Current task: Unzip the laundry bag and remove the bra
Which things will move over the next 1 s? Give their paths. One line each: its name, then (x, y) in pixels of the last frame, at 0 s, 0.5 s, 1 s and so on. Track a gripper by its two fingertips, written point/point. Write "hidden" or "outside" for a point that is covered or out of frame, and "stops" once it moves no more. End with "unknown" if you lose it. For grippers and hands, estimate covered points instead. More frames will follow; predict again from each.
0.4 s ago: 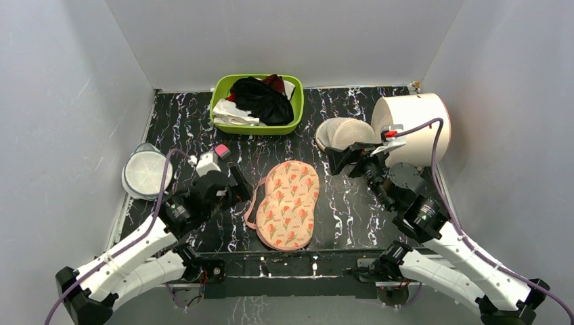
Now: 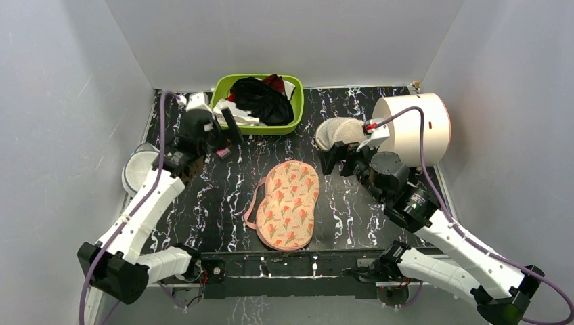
robot's left gripper: (215, 138)/(240, 130) (171, 74)/(203, 72) (182, 84)/(212, 81)
robot's right gripper: (319, 150)/(345, 145) (329, 123)/(359, 120) (337, 114)/(369, 111)

